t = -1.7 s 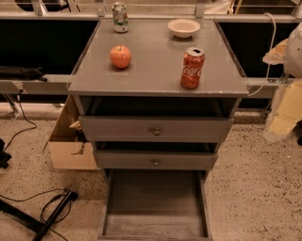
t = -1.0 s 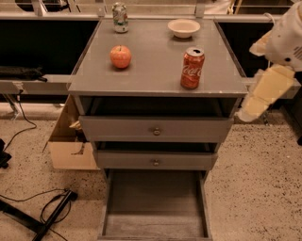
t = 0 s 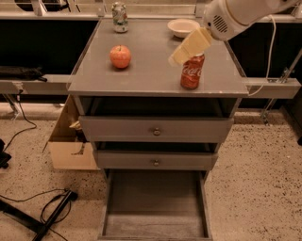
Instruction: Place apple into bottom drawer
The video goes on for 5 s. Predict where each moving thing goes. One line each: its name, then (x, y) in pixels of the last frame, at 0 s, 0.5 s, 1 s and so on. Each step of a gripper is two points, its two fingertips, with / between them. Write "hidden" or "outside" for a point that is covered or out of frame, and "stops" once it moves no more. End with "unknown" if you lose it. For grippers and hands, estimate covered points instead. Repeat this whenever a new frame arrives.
red apple: (120, 56) (120, 56) (120, 56) (120, 56) (120, 56) (120, 56) (117, 57) (117, 53) (124, 41) (136, 57) (148, 73)
robot gripper: (172, 62)/(204, 20) (159, 54)/(193, 16) (148, 54)/(179, 19) (138, 57)/(164, 25) (127, 60)/(149, 32) (114, 64)/(135, 38) (106, 65)/(121, 45) (106, 61)/(114, 46) (113, 49)/(121, 34) (124, 68)/(133, 50) (135, 86)/(146, 66)

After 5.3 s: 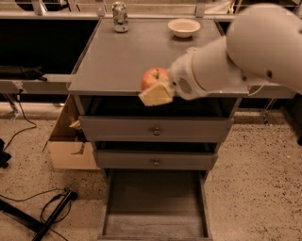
red apple: (157, 83) (171, 128) (179, 165) (180, 163) (179, 164) (179, 168) (182, 179) (182, 185) (179, 185) (173, 191) (168, 197)
robot gripper: (143, 99)/(154, 76) (157, 140)/(169, 121) (166, 174)/(177, 158) (166, 172)/(178, 157) (167, 172)/(177, 157) (168, 176)/(178, 161) (172, 187)/(181, 173) (173, 193)/(182, 179) (170, 193)/(178, 179) (165, 198)/(172, 185) (161, 205)/(168, 192)

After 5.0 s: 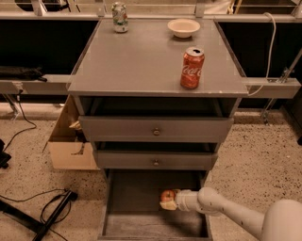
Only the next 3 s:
red apple: (168, 197) (168, 199) (168, 201) (168, 202) (168, 203) (168, 205) (168, 209)
robot gripper: (161, 205)/(168, 192) (161, 207)/(168, 193) (161, 208)/(168, 195) (161, 210)/(169, 196) (160, 214)/(174, 194) (160, 217)/(177, 191) (161, 217)/(177, 189)

